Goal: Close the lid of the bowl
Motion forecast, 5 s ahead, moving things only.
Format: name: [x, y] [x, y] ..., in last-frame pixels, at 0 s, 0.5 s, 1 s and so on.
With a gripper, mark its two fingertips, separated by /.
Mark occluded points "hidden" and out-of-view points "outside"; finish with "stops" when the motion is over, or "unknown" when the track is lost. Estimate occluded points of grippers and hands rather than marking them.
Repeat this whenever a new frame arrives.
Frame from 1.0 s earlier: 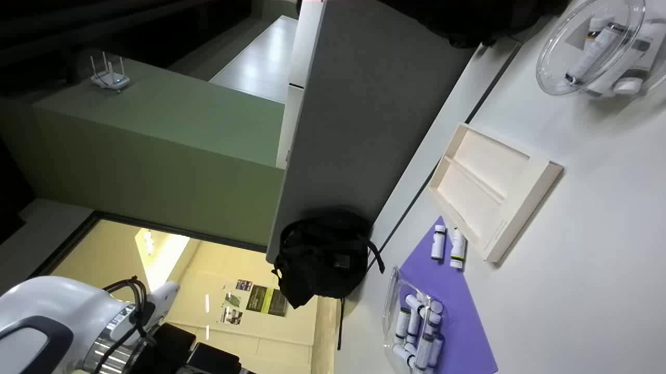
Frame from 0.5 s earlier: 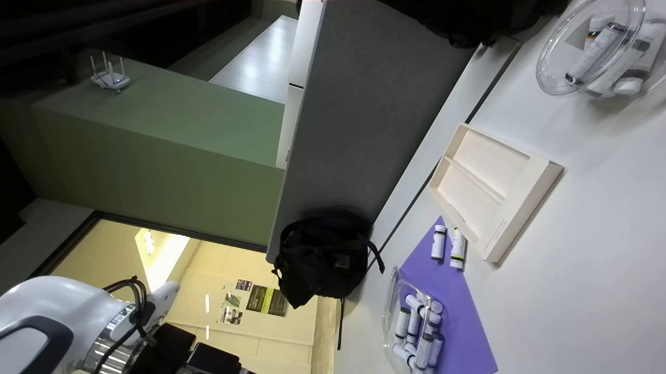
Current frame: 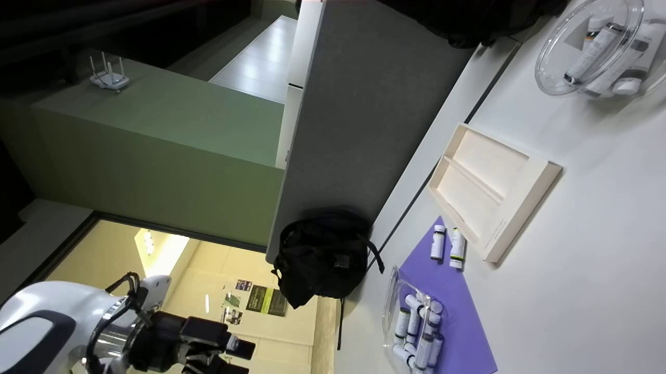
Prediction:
clear plastic lid: [403, 321] [403, 321] [403, 321] [403, 321] [403, 321] [403, 321] [403, 321] [403, 321] [403, 321] [402, 320] [392, 307]
gripper: [253, 350]/outside [252, 299]/[261, 333] [281, 269]/[299, 298] [277, 269]/[295, 297] [291, 283]/[310, 311] [322, 299]/[338, 328] [348, 307]/[362, 337] [368, 314]/[379, 347] [378, 315]/[389, 348] [376, 305]/[389, 336] [374, 294]/[388, 324]

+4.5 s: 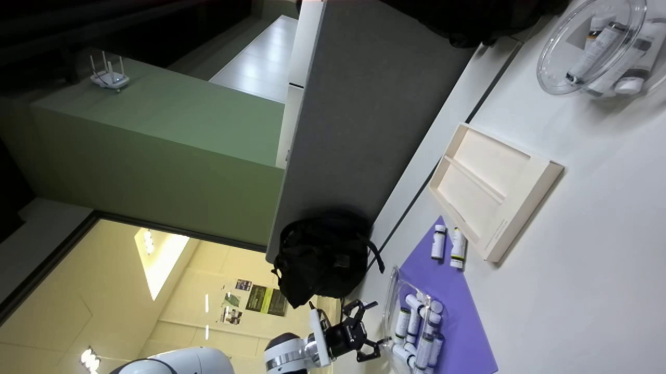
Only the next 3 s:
clear plastic lid: [403, 321] [393, 308] [383, 295] [373, 283] [366, 282] [362, 283] [361, 285]
gripper: [376, 305]/[389, 337] [374, 294]/[388, 325] [363, 283]/[378, 310] [352, 274]/[367, 301] [341, 269]/[357, 295] [335, 268]/[350, 294] [327, 273]/[340, 302]

